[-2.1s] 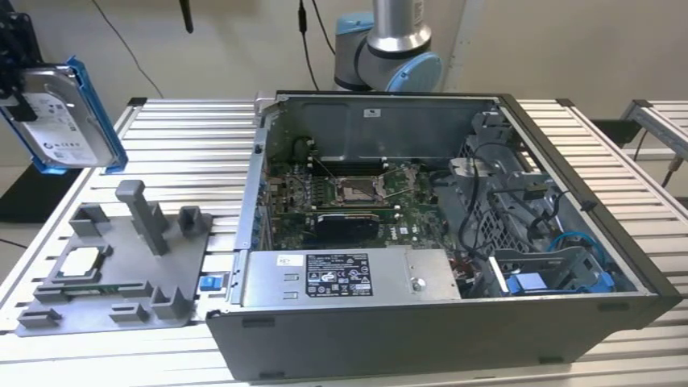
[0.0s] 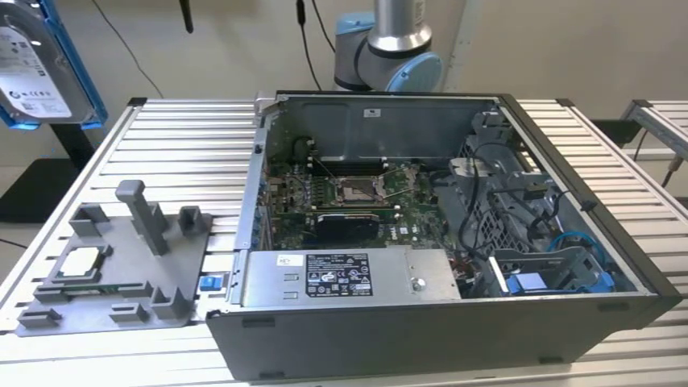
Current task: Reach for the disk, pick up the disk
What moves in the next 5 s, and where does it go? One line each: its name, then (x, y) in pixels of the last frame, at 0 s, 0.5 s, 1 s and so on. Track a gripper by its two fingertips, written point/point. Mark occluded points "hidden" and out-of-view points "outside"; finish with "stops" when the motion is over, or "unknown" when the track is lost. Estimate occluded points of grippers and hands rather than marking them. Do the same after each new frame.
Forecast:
hard disk in blue caddy: (36, 68) (31, 58) (26, 49) (21, 39) (19, 35) (16, 30) (13, 24) (11, 18) stops

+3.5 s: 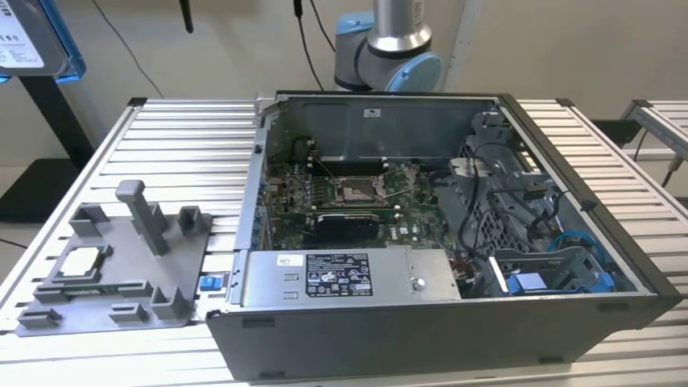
hard disk in blue caddy: (11, 18) (11, 18) (11, 18) (12, 18) (20, 18) (28, 18) (36, 18) (48, 18) (60, 18) (72, 18) (86, 18)

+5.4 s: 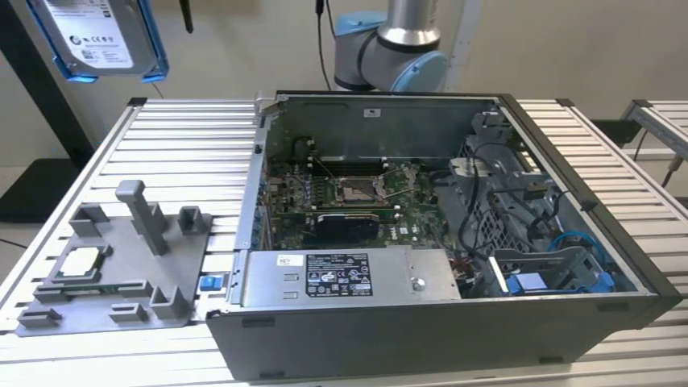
hard disk in blue caddy: (99, 18) (115, 18) (132, 18) (149, 18) (166, 18) (182, 18) (198, 18) (215, 18) (232, 18) (249, 18) (266, 18)
robot gripper: outside outside outside outside outside outside (164, 0)/(169, 0) (182, 0)/(187, 0) (200, 1)/(204, 0) (219, 1)/(223, 0) (238, 1)/(241, 0)

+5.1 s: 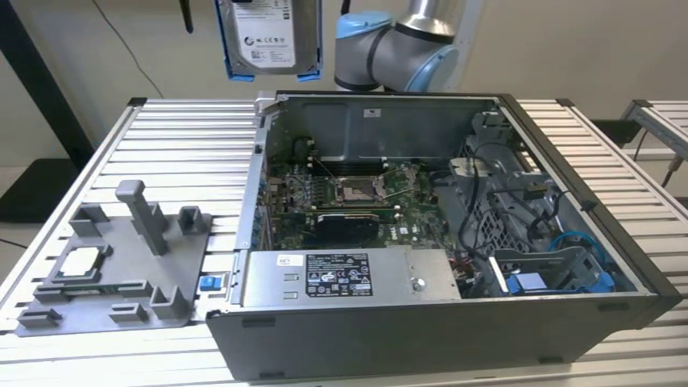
hard disk in blue caddy: (270, 18) (286, 18) (303, 18) (320, 18) (336, 18) (356, 18) (377, 18) (398, 18) (416, 18) (433, 18) (449, 18)
robot gripper: (242, 1)/(245, 0) (259, 1)/(262, 0) (277, 2)/(279, 0) (295, 2)/(296, 0) (312, 2)/(313, 0) (333, 2)/(333, 0) (356, 3)/(355, 1) (378, 3)/(377, 1) (397, 4)/(395, 1) (414, 4)/(412, 1) (432, 4)/(429, 1)

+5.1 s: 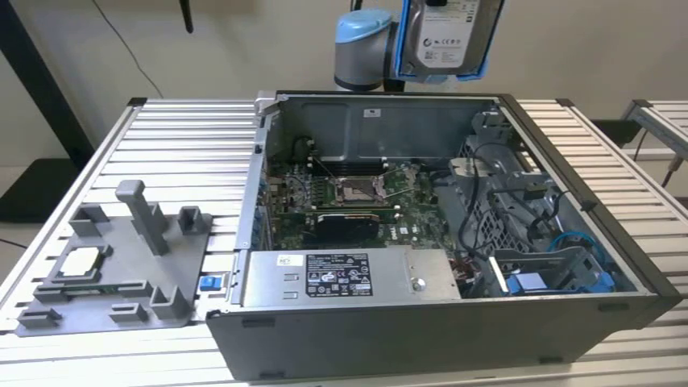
hard disk in blue caddy: (453, 18) (467, 18) (483, 18) (497, 18) (506, 18) (507, 18) (507, 18) (507, 18) (513, 18) (520, 19) (522, 19)
robot gripper: (435, 4)/(432, 1) (450, 5)/(446, 2) (466, 5)/(462, 2) (482, 6)/(478, 2) (491, 6)/(486, 3) (492, 6)/(487, 3) (492, 6)/(487, 3) (492, 6)/(487, 3) (499, 6)/(494, 3) (506, 6)/(501, 3) (508, 6)/(503, 3)

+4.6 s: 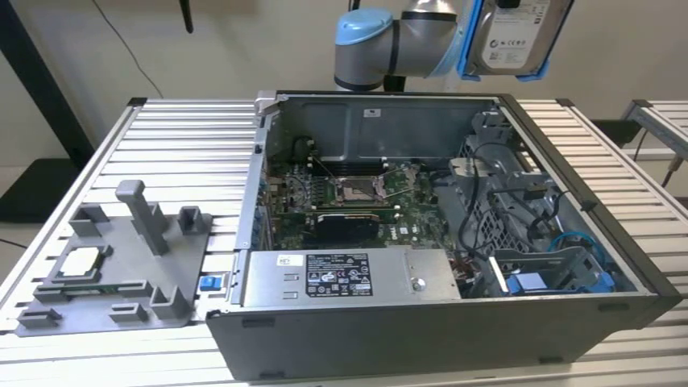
hard disk in blue caddy: (521, 19) (522, 19) (523, 20) (525, 22) (527, 23) (529, 25) (531, 27) (534, 31) (538, 36) (543, 42) (547, 47)
robot gripper: (507, 6)/(502, 3) (508, 6)/(503, 3) (509, 7)/(504, 4) (511, 9)/(505, 6) (513, 11)/(507, 7) (515, 12)/(509, 9) (517, 14)/(511, 11) (521, 17)/(515, 13) (525, 20)/(519, 17) (530, 25)/(524, 22) (534, 29)/(528, 26)

